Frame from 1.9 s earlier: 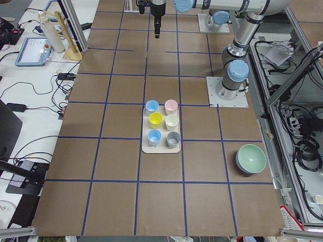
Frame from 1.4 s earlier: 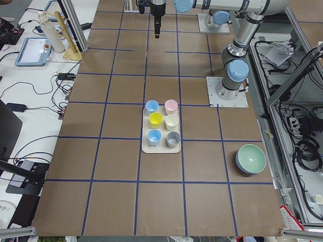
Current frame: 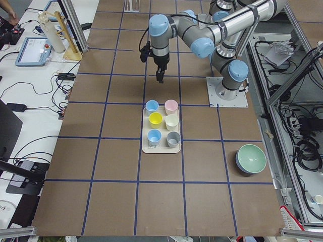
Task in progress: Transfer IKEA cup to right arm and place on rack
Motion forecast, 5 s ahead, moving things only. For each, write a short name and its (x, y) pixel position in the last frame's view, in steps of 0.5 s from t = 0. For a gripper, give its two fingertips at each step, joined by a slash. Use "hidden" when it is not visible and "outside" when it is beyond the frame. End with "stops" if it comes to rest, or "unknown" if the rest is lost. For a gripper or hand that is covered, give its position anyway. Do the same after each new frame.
pink cup: (171, 107) (171, 107) (171, 107) (171, 107) (171, 107) (171, 106) (171, 101) (168, 90) (166, 79) (162, 49) (159, 18)
robot's left gripper: (162, 85)/(165, 73) (163, 105)/(168, 94) (162, 109)/(170, 99) (164, 111)/(171, 103) (165, 112)/(172, 104) (167, 112)/(171, 107) (169, 111)/(169, 111) (170, 106)/(170, 106) (165, 87)/(165, 87) (158, 51)/(158, 51) (157, 21)/(157, 21)

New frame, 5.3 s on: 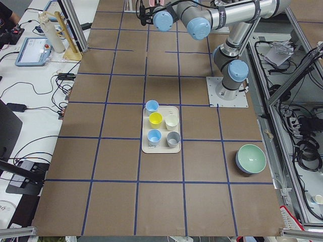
robot's left gripper: (156, 6)/(156, 5) outside outside outside outside outside outside outside outside (160, 6)/outside (159, 33)/(158, 19)

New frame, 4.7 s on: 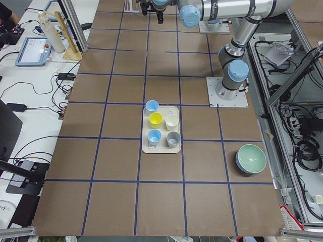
robot's left gripper: (159, 18)/(157, 1) (158, 41)/(157, 28) (155, 42)/(154, 32) (150, 40)/(149, 30) stops

